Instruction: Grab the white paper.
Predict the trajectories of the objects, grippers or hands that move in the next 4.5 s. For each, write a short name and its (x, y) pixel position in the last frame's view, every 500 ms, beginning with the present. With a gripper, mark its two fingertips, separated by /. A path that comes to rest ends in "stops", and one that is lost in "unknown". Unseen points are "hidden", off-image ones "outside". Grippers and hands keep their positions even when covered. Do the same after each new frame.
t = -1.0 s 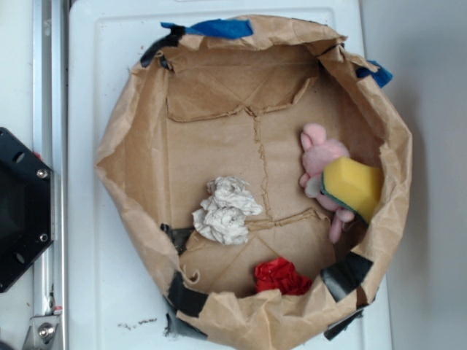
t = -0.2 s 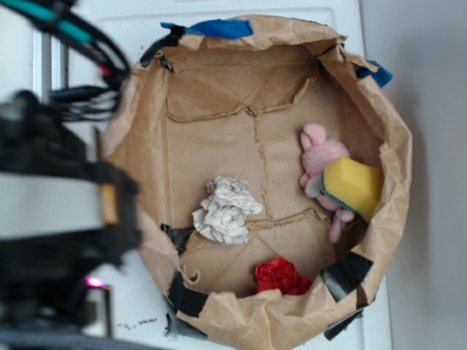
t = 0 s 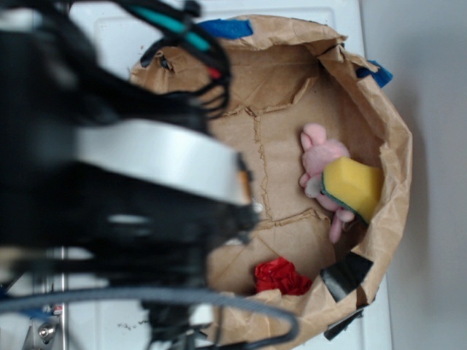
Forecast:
robot's right gripper: (169, 170)/(181, 276) (229, 155)/(239, 236) (233, 166)/(239, 231) (225, 179)/(228, 225) (227, 167)/(232, 192) (234, 131)/(242, 159) (236, 120)/(246, 184) (226, 145)/(225, 210) (221, 172)/(214, 232) (223, 184)/(217, 230)

